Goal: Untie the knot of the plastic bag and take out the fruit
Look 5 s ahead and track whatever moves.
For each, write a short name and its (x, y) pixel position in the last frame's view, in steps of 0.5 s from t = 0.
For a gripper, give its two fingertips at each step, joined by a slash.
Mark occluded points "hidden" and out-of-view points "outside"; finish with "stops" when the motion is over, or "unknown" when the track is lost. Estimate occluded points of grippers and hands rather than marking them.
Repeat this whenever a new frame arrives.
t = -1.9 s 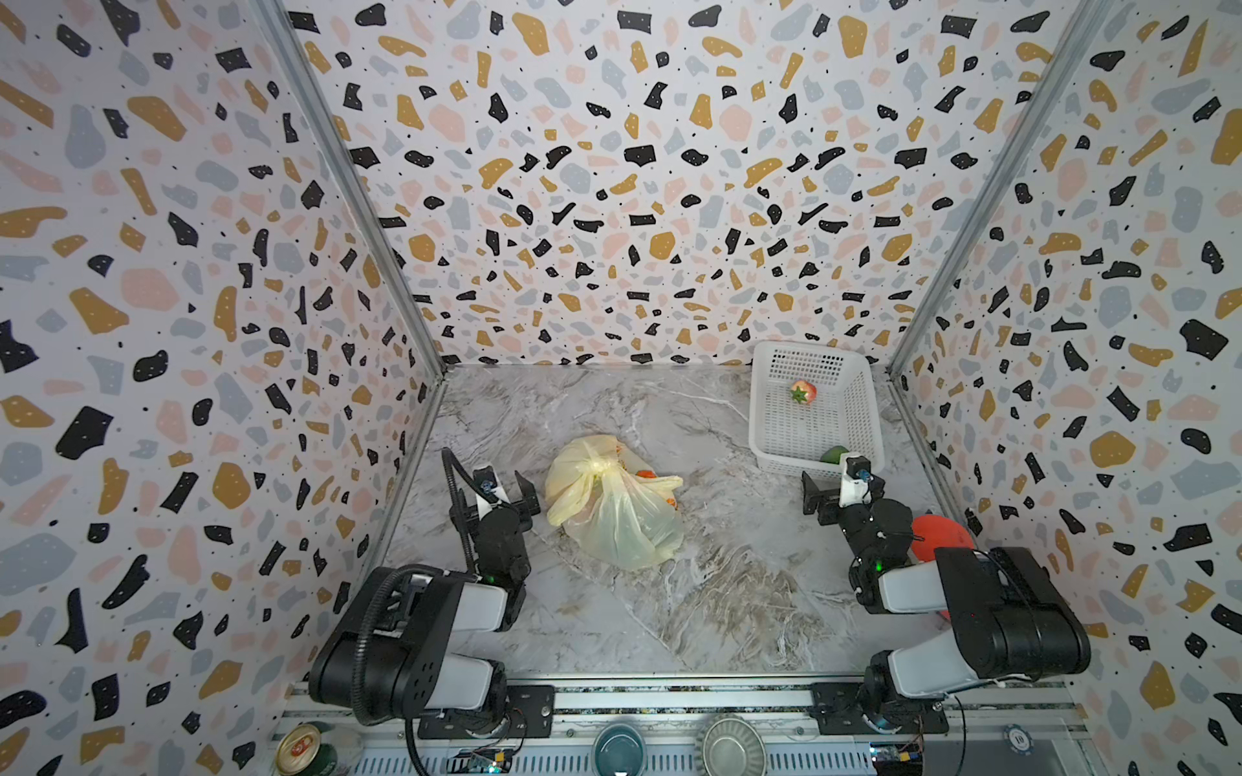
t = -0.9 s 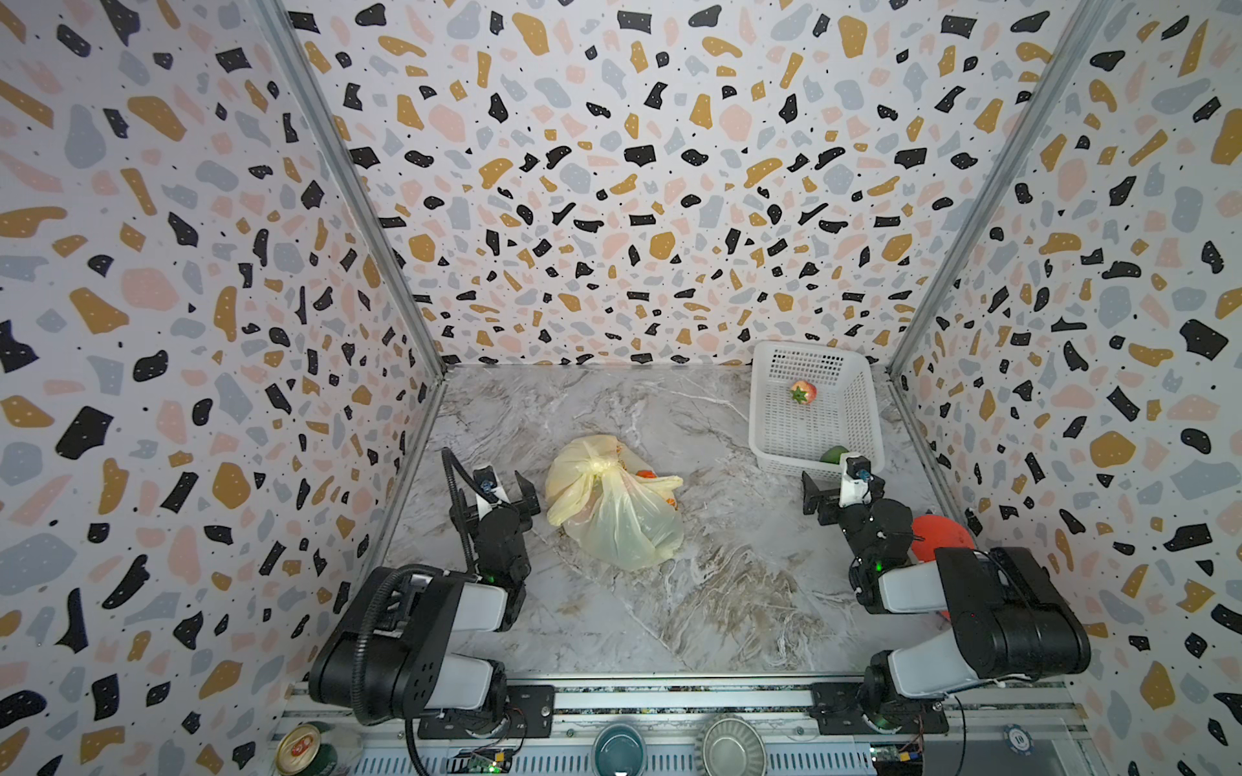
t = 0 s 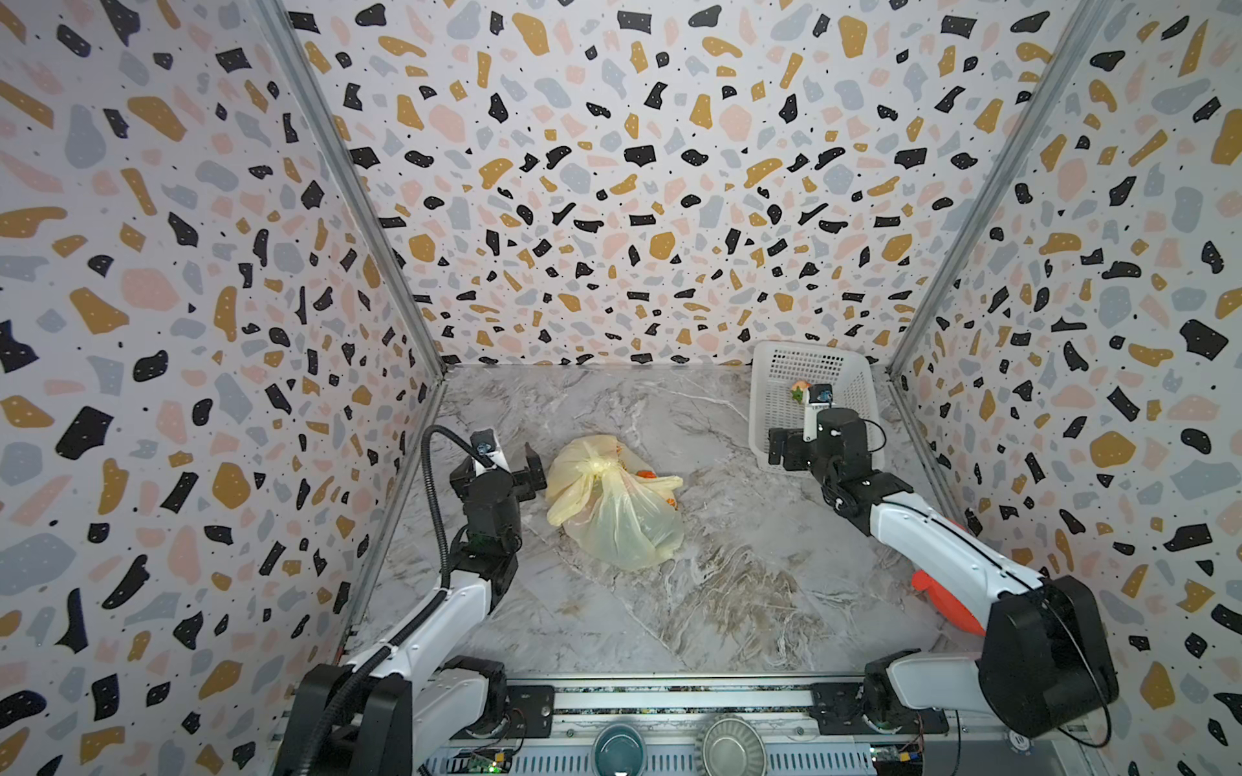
yellow plastic bag: (613, 502) (613, 502) (613, 502) (613, 502) (613, 502) (613, 502) (613, 502) (614, 502) (645, 508) (671, 511) (679, 510)
white plastic basket: (815, 407) (815, 407) (818, 407) (833, 409) (838, 409) stops
left gripper: (466, 458)/(530, 446) (489, 454)/(547, 452) (489, 454)/(547, 450) (494, 454)/(552, 452) (496, 456)/(553, 455) (498, 459)/(553, 458) (500, 461)/(553, 461) (510, 457)/(558, 457) (553, 462)/(581, 464) (605, 478)/(617, 485) (650, 497)/(656, 506)
right gripper: (770, 433)/(823, 425) (728, 409)/(769, 402) (738, 416)/(777, 408) (766, 421)/(805, 413) (730, 451)/(765, 436) (678, 488)/(706, 466) (626, 526)/(648, 495) (633, 535)/(646, 506) (684, 518)/(686, 492) (710, 504)/(716, 480) (708, 504)/(728, 481)

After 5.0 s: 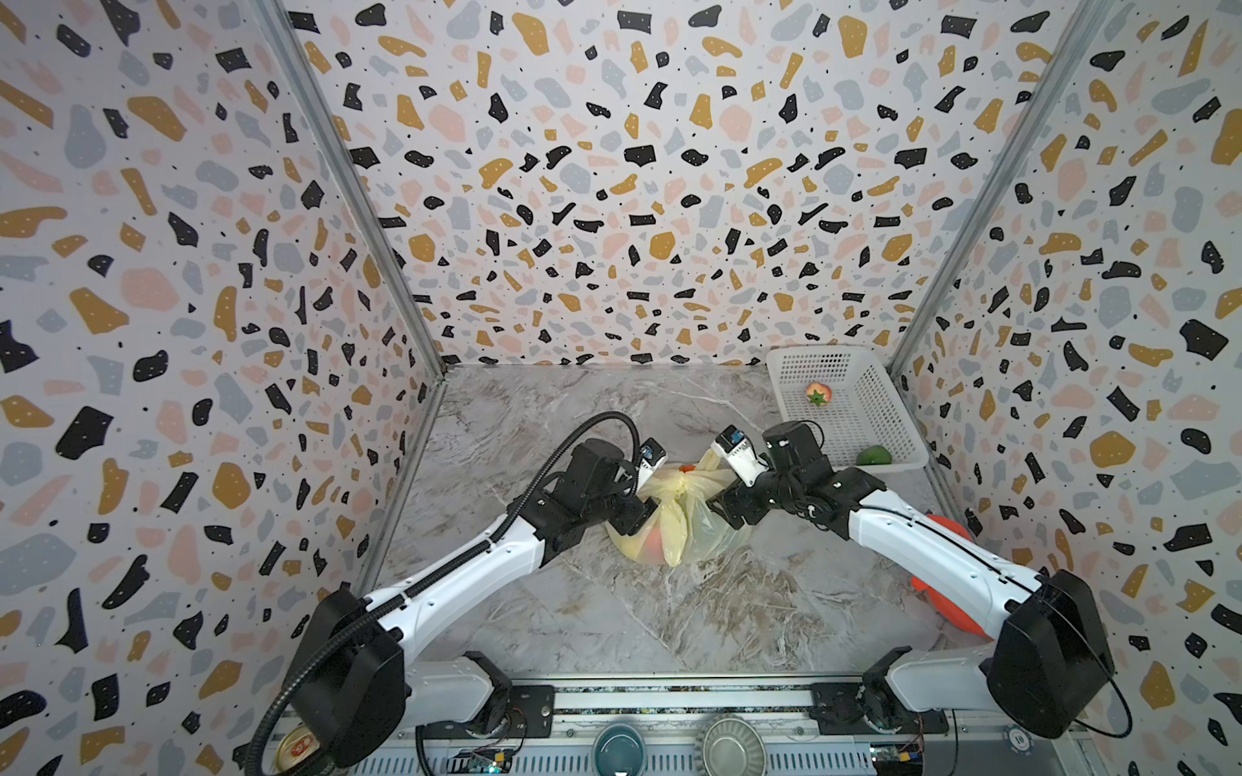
left gripper: (650, 497)/(656, 506) (660, 508)/(664, 518) (657, 507)/(661, 516) (654, 505)/(658, 514) (642, 501)/(646, 508) (619, 493)/(623, 499) (615, 494)/(619, 500) (619, 496)/(625, 502) (619, 494)/(625, 500) (635, 496)/(641, 503) (674, 502)/(680, 514)
right gripper: (708, 504)/(728, 481) (699, 502)/(724, 479) (700, 498)/(718, 481) (702, 494)/(712, 484) (717, 491)/(723, 486) (745, 494)/(751, 489) (736, 496)/(748, 487) (713, 489)/(735, 475) (730, 480)/(738, 475) stops

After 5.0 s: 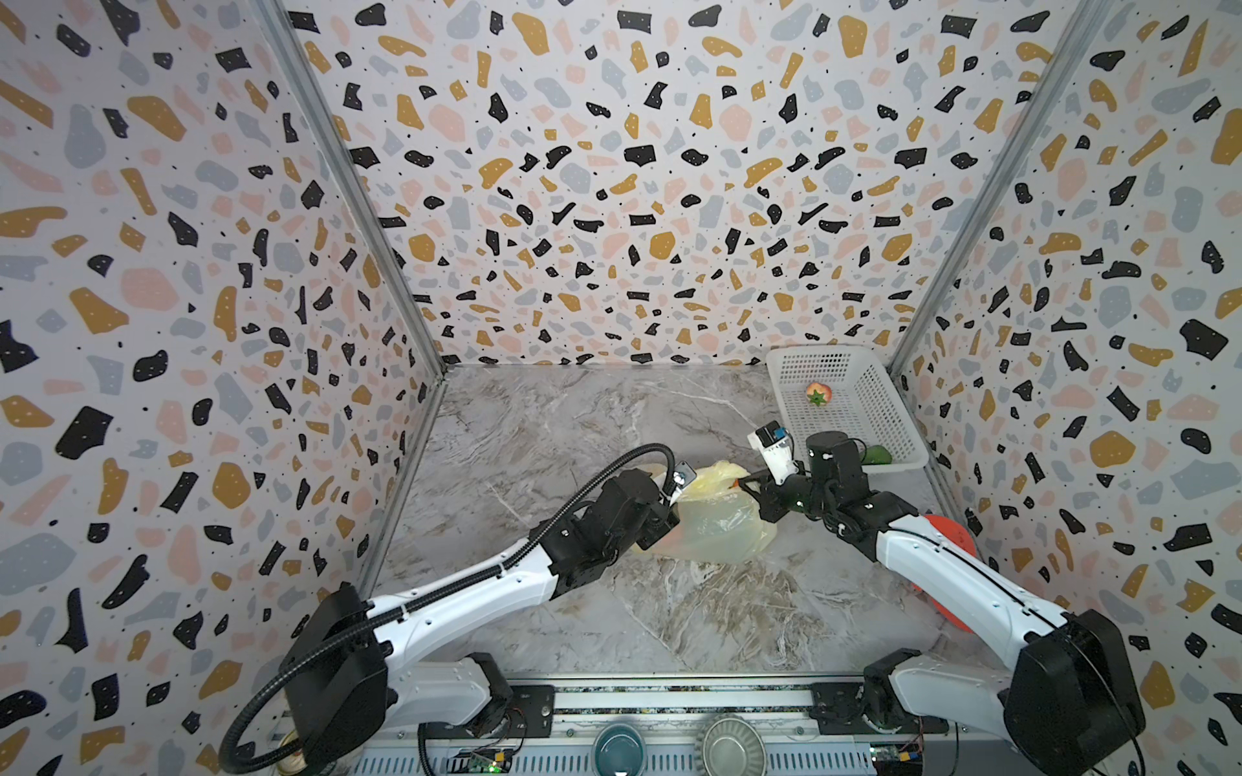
left gripper: (673, 502)/(679, 514) (679, 502)/(685, 514) (654, 499)/(660, 507) (629, 497)/(635, 505) (632, 499)/(638, 506) (625, 498)/(630, 506) (619, 481)/(644, 498) (615, 453)/(682, 491) (606, 444)/(678, 475) (580, 448)/(640, 462) (595, 466)/(663, 496)
right gripper: (737, 481)/(745, 477) (736, 481)/(743, 477) (748, 474)/(756, 470) (754, 480)/(764, 474) (722, 482)/(753, 460) (746, 441)/(756, 437) (772, 447)/(782, 443) stops

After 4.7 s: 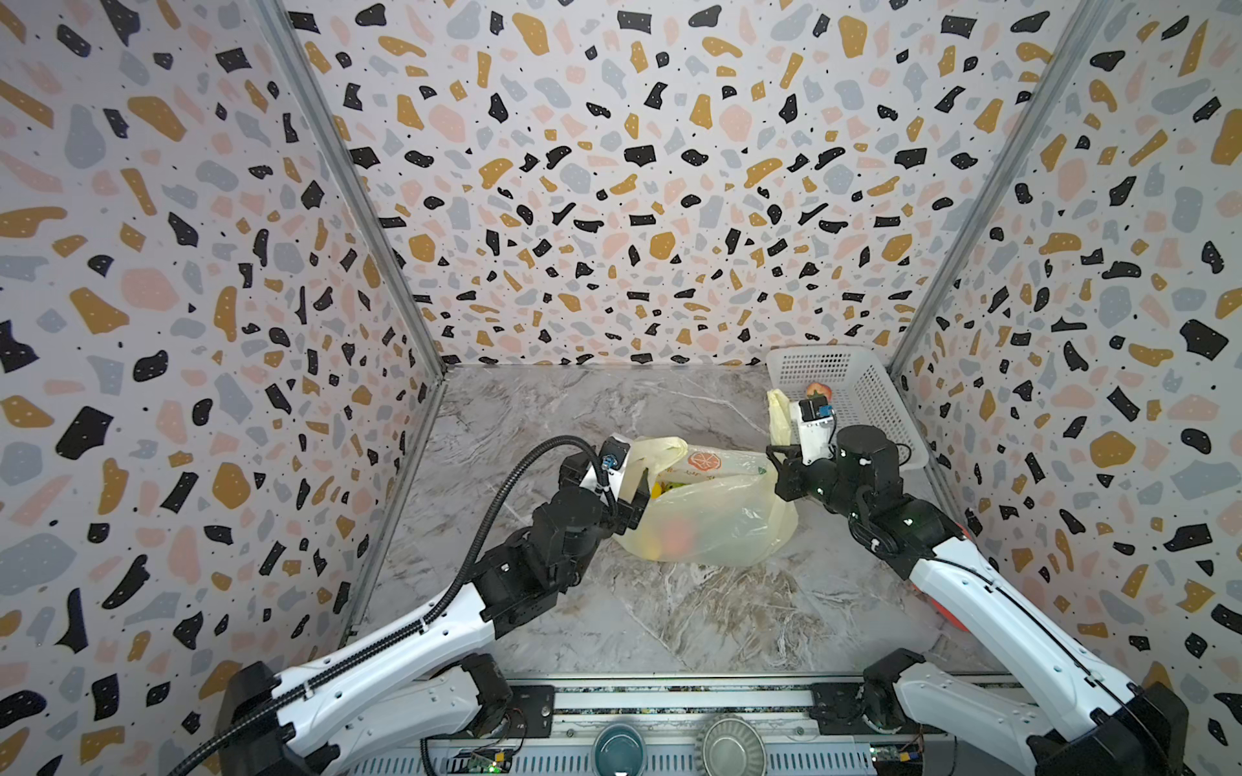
yellow plastic bag: (708, 504) (709, 505) (710, 506) (710, 507) (709, 508) (708, 510) (707, 513) (702, 527) (700, 533) (704, 524) (704, 523)
left gripper: (584, 452)/(646, 471) (605, 472)/(664, 499) (628, 480)/(654, 487) (632, 482)/(649, 487) (629, 485)/(642, 488) (625, 488)/(636, 489) (622, 498)/(632, 498) (623, 508)/(633, 509) (622, 519)/(632, 520) (616, 531)/(626, 531) (586, 526)/(642, 530)
right gripper: (767, 450)/(776, 446) (767, 453)/(777, 449) (768, 455)/(778, 452) (749, 467)/(776, 454) (707, 484)/(737, 467) (666, 501)/(699, 479) (665, 496)/(694, 478) (683, 534)/(704, 512) (689, 549)/(709, 527) (676, 501)/(700, 490) (666, 499)/(691, 486)

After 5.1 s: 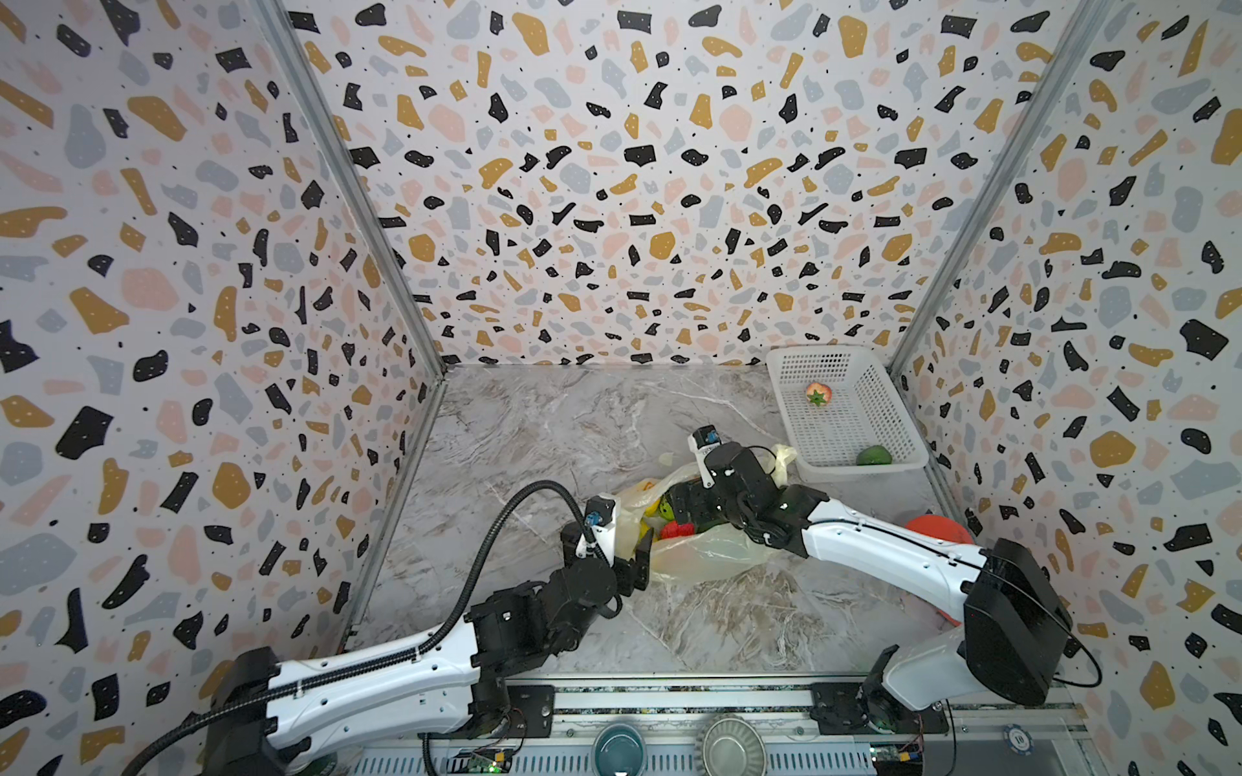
yellow fruit: (646, 535) (646, 535) (646, 534) (649, 539) (653, 550) (656, 564) (656, 559) hidden hidden hidden (658, 564)
left gripper: (578, 524)/(646, 530) (571, 504)/(637, 510) (617, 508)/(637, 512) (631, 508)/(641, 511) (630, 515)/(640, 517) (638, 537)/(647, 540) (645, 544)/(655, 548) (649, 520)/(658, 524) (649, 509)/(659, 513) (645, 513)/(655, 517) (641, 520)/(651, 524)
right gripper: (664, 501)/(689, 487) (670, 504)/(693, 495) (676, 506)/(699, 496) (682, 532)/(702, 515) (685, 562)/(705, 537) (688, 522)/(715, 510) (695, 520)/(719, 506) (693, 556)/(713, 533) (689, 587)/(710, 561) (680, 578)/(702, 552) (674, 559)/(698, 535)

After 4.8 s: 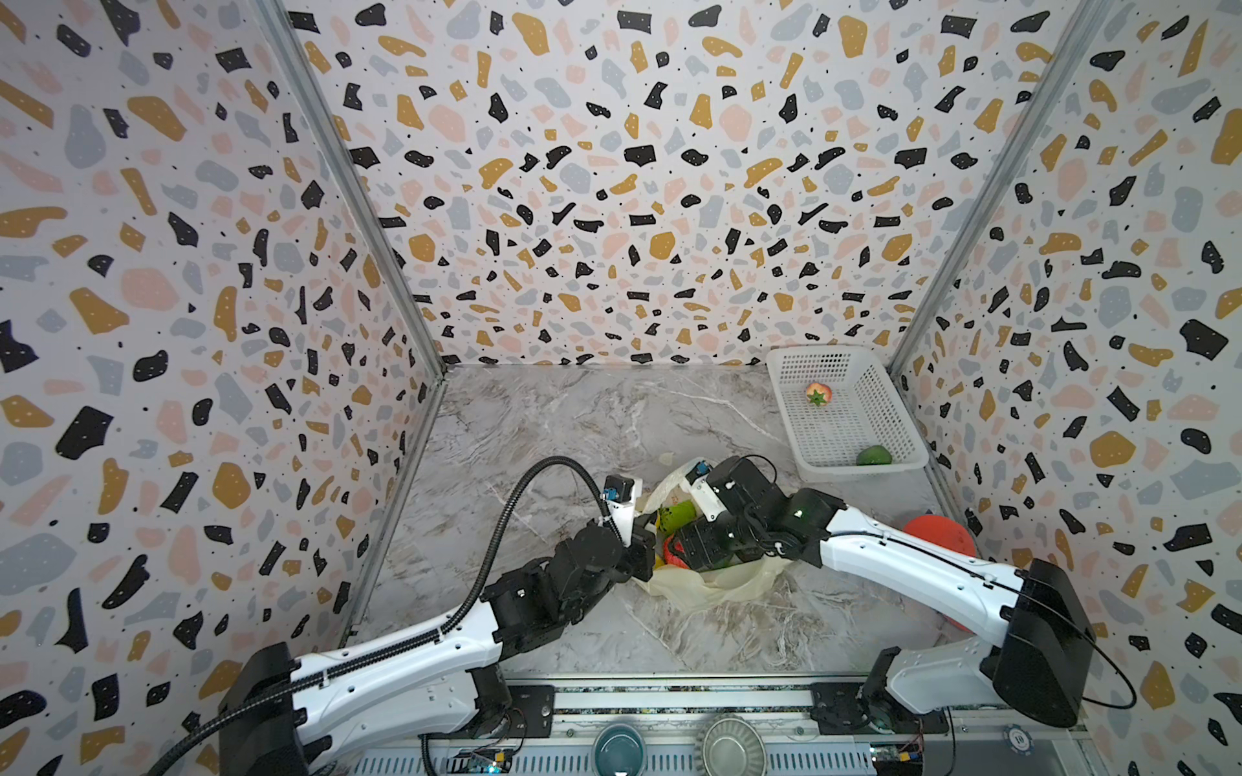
yellow plastic bag: (712, 535) (713, 540) (714, 547) (703, 545) (688, 522) (686, 517) (700, 544) (697, 548) (688, 537) (684, 527) (683, 525)
red fruit: (677, 549) (679, 552) (679, 553) (675, 549) (672, 524) (668, 516) (666, 545) (664, 550) (657, 540) stops
yellow fruit: (658, 563) (659, 566) (656, 570) (651, 560) (645, 535) (641, 530) (643, 560) stops
light green fruit: (677, 516) (679, 517) (677, 520) (663, 528) (656, 532) hidden hidden (670, 530) hidden hidden hidden
left gripper: (640, 520)/(650, 524) (642, 521)/(651, 525) (637, 532)/(646, 535) (605, 538)/(628, 539) (589, 539)/(620, 540) (591, 541)/(623, 544) (598, 553)/(632, 559) (595, 563)/(628, 568) stops
right gripper: (668, 545)/(695, 522) (684, 581)/(702, 553) (685, 590)/(702, 563) (666, 575)/(681, 546) (654, 539)/(671, 514) (667, 539)/(682, 509) (683, 583)/(691, 543) (666, 572)/(682, 539) (645, 551)/(667, 526) stops

